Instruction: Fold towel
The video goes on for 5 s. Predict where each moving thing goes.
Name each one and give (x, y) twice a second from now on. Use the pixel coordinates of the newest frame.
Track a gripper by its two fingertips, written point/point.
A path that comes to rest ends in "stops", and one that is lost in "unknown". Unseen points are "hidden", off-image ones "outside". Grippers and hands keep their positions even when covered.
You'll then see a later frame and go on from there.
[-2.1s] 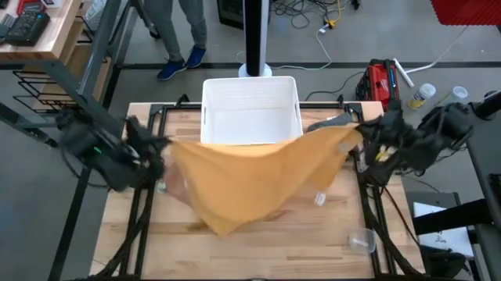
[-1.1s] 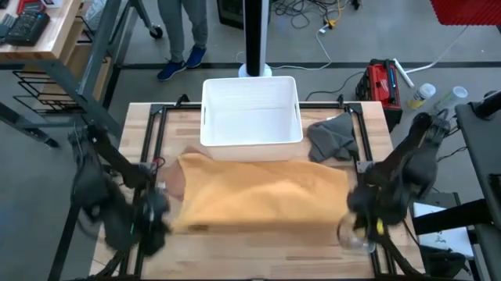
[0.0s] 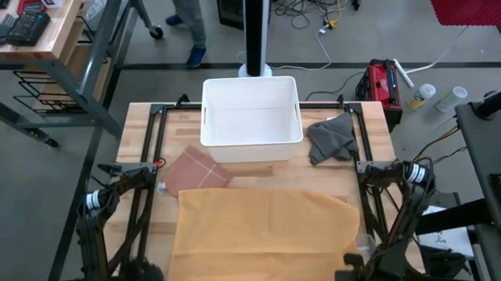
yellow towel: (264, 237) (263, 227) (263, 221) (264, 218) (264, 217) (263, 217) (263, 218) (260, 218) (259, 220) (264, 224) (270, 229)
left gripper: (160, 279)/(160, 279) (170, 239)/(171, 242) (177, 210)/(179, 212) (175, 195)/(183, 200) (179, 202)/(191, 209) (187, 210)/(201, 218) (198, 212)/(214, 219) (200, 212)/(210, 217) (200, 213)/(203, 214) (219, 215)/(222, 217) (237, 217)/(240, 219)
right gripper: (344, 279)/(344, 279) (341, 229)/(341, 232) (327, 204)/(326, 207) (322, 192)/(316, 199) (325, 194)/(317, 204) (328, 201)/(318, 212) (327, 211)/(317, 222) (324, 216)/(318, 224) stops

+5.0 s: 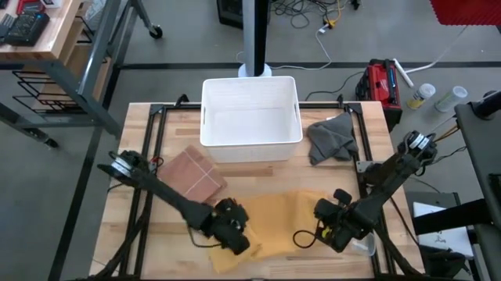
yellow towel: (270, 229) (255, 232) (242, 235) (239, 236) stops
left gripper: (237, 217)/(240, 219) (212, 221)/(216, 224) (191, 225)/(195, 228) (184, 225)/(193, 230) (187, 224)/(200, 231) (230, 217)/(247, 227) (242, 218)/(256, 230) stops
right gripper: (323, 219)/(320, 222) (319, 219)/(316, 222) (314, 219)/(311, 223) (304, 219)/(298, 228) (299, 219)/(290, 232) (309, 218)/(299, 230) (319, 214)/(310, 226) (318, 215)/(310, 226) (313, 216)/(307, 226) (312, 217)/(309, 222) (319, 212)/(315, 218)

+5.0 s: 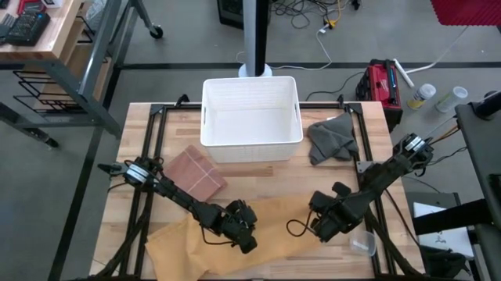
right gripper: (319, 212)/(315, 218) (323, 220)/(318, 229) (327, 229)/(322, 240) (326, 229)/(320, 240) (323, 234)/(322, 238) (328, 240)/(326, 243) (332, 243)/(330, 246) (332, 241)/(330, 244) (322, 229)/(317, 238) (326, 231)/(321, 240) (330, 233)/(325, 241)

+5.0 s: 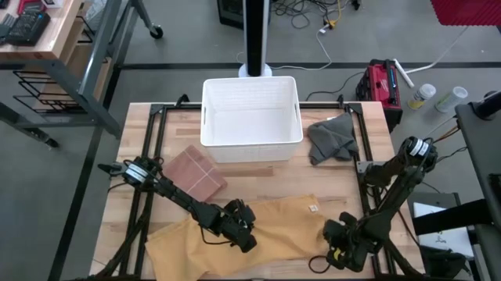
left gripper: (240, 219)/(254, 229) (240, 219)/(254, 229) (240, 219)/(254, 229) (240, 219)/(254, 229) (240, 219)/(254, 229) (240, 218)/(254, 228) (240, 218)/(254, 228) (237, 217)/(253, 228) (229, 215)/(244, 226) (222, 214)/(236, 224) (206, 224)/(221, 234)
right gripper: (330, 233)/(325, 241) (321, 234)/(315, 244) (319, 237)/(314, 247) (323, 240)/(317, 250) (319, 238)/(315, 245) (323, 237)/(320, 241) (328, 235)/(326, 238) (331, 230)/(328, 234) (327, 222)/(323, 228) (323, 215)/(318, 222) (314, 205)/(308, 215)

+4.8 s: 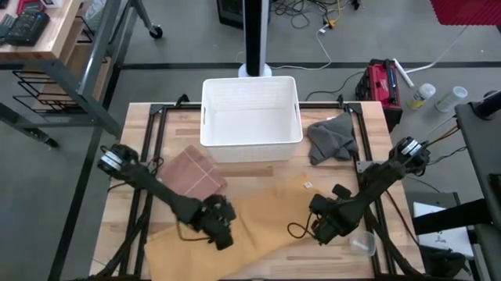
left gripper: (217, 213)/(231, 223) (191, 241)/(206, 251) (189, 234)/(205, 244) (187, 234)/(204, 244) (168, 219)/(183, 228) (165, 213)/(179, 221) (163, 216)/(176, 224) (161, 218)/(173, 226) (161, 220)/(172, 227) stops
right gripper: (320, 210)/(315, 219) (305, 197)/(297, 208) (312, 205)/(304, 217) (317, 215)/(309, 227) (314, 208)/(308, 222) (305, 193)/(299, 207) (303, 189)/(297, 204) stops

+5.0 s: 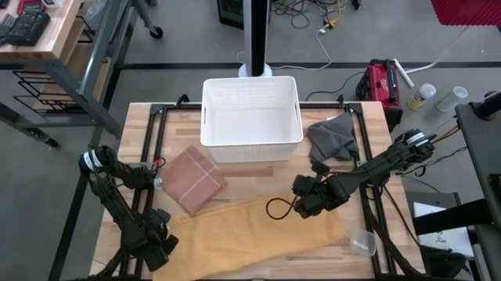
right gripper: (303, 190)/(297, 203) (308, 190)/(303, 201) (308, 190)/(303, 200) (307, 189)/(302, 199) (306, 189)/(302, 198) (306, 190)/(302, 198) (310, 190)/(307, 196) (312, 190)/(310, 194) (317, 194)/(315, 197) (317, 192)/(311, 201) (316, 192)/(310, 202)

